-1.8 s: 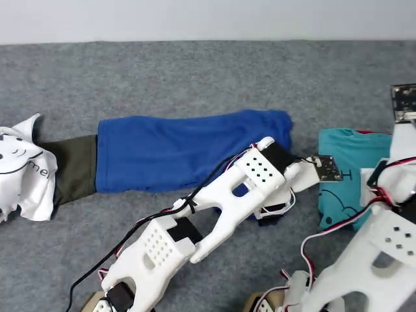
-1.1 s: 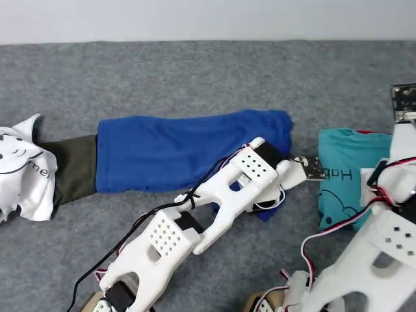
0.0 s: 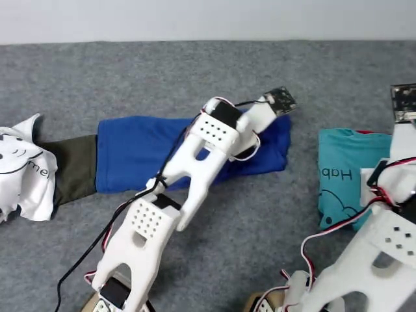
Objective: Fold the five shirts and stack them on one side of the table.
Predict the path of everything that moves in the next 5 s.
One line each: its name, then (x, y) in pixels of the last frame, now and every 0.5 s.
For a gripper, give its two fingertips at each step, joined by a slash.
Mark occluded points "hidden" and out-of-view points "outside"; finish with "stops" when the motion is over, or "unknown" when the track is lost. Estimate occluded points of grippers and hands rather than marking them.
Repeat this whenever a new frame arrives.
dark olive shirt: (46, 172) (46, 172) (46, 172) (46, 172) (46, 172) (46, 172) (46, 172) (46, 172) (38, 172) (26, 170) (27, 171)
white printed shirt: (21, 172) (21, 172) (21, 172) (21, 172) (21, 172) (21, 172) (21, 172) (21, 172) (17, 172) (11, 172) (11, 172)
left gripper: (234, 147)/(237, 150) (216, 133)/(219, 136) (224, 134)/(232, 140) (222, 163)/(232, 171) (198, 149)/(206, 155) (197, 123)/(208, 131) (146, 137)/(159, 143) (96, 152)/(110, 155) (50, 160)/(64, 161) (6, 162)/(20, 162) (69, 149)/(91, 152)

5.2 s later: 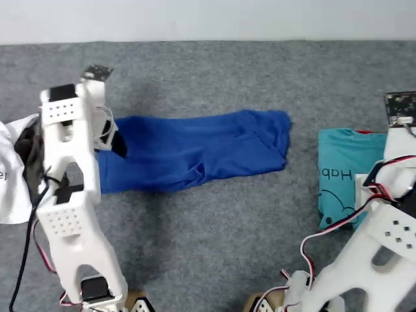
blue shirt: (190, 150) (190, 150) (191, 150) (192, 150) (194, 149) (200, 147) (216, 144) (233, 140) (233, 144) (233, 146) (234, 150)
left gripper: (99, 152)/(124, 157) (96, 145)/(120, 150) (99, 154)/(120, 158) (113, 151)/(121, 153) (127, 138)/(134, 140) (149, 129)/(154, 131) (201, 131)/(206, 134) (254, 134)/(259, 136) (251, 133)/(265, 141) (213, 121)/(230, 127) (243, 159)/(255, 164)
right gripper: (365, 202)/(372, 205) (365, 202)/(372, 205) (365, 202)/(372, 205) (365, 202)/(372, 205) (365, 203)/(372, 205) (364, 203)/(372, 206) (362, 205)/(370, 208) (360, 207)/(368, 210) (360, 207)/(368, 210) (343, 201)/(351, 204) (343, 201)/(351, 204)

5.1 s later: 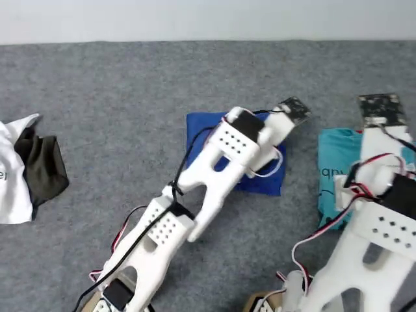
blue shirt: (235, 151) (235, 151) (226, 154) (226, 154) (226, 154) (226, 154) (226, 154) (226, 154) (227, 152) (231, 145) (232, 144)
left gripper: (252, 169)/(263, 175) (219, 148)/(228, 152) (181, 161)/(187, 163) (171, 127)/(178, 129) (85, 131)/(92, 132) (28, 164)/(35, 163) (20, 174)/(27, 173) stops
right gripper: (344, 201)/(352, 204) (359, 209)/(367, 211) (359, 209)/(367, 211) (337, 196)/(345, 198) (280, 163)/(290, 162) (255, 137)/(267, 136) (255, 129)/(266, 127) (254, 135)/(261, 134) (259, 127)/(266, 126) (266, 117)/(272, 115) (254, 125)/(262, 124)

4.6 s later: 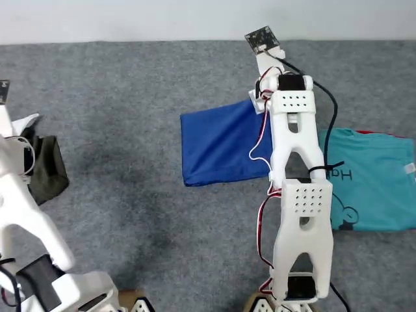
blue shirt: (232, 144) (232, 144) (232, 144) (234, 144) (236, 144) (236, 144) (234, 147) (235, 149) (244, 141) (241, 138) (241, 138)
right gripper: (267, 115)/(274, 114) (251, 128)/(260, 126) (234, 140)/(246, 139) (259, 160)/(274, 159) (268, 146)/(285, 144) (257, 150)/(275, 150) (253, 156)/(270, 154) (259, 155)/(273, 150) (272, 138)/(283, 131) (263, 124)/(276, 120) (249, 127)/(267, 127)

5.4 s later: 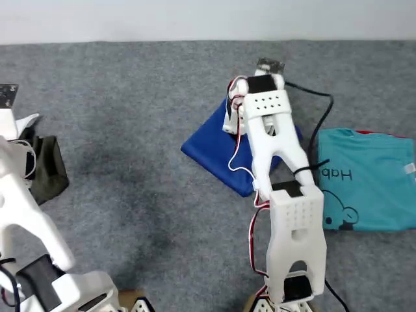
blue shirt: (241, 138) (242, 140) (241, 143) (239, 145) (251, 149) (313, 155) (353, 165) (368, 174) (367, 179) stops
right gripper: (235, 139)/(256, 142) (237, 144)/(257, 148) (243, 146)/(259, 148) (250, 147)/(260, 148) (266, 150)/(273, 150) (323, 157)/(329, 157) (369, 166)/(375, 167) (388, 171)/(396, 172) (379, 167)/(391, 170) (351, 157)/(364, 160) (352, 153)/(365, 156)

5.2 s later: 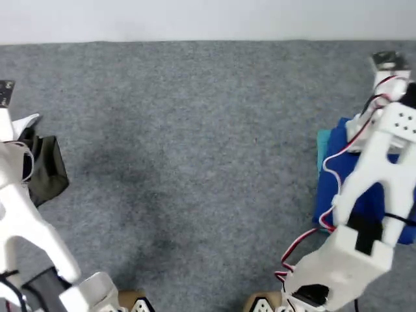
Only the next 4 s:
white printed shirt: (11, 172) (10, 169) (9, 167) (9, 161) (9, 143) (60, 149) (127, 139) (174, 146) (171, 145)
left gripper: (18, 181)/(27, 179) (12, 187)/(23, 186) (7, 193)/(18, 192) (3, 198)/(14, 197) outside (103, 131)/(109, 132) (229, 134)/(234, 137) (276, 125)/(281, 129) (202, 102)/(213, 106)
right gripper: (353, 151)/(366, 155) (343, 174)/(355, 178) (333, 198)/(344, 201) (326, 217)/(335, 220) (325, 220)/(334, 223) (325, 220)/(334, 223) (325, 220)/(334, 223) (325, 220)/(335, 223) (307, 219)/(316, 220)

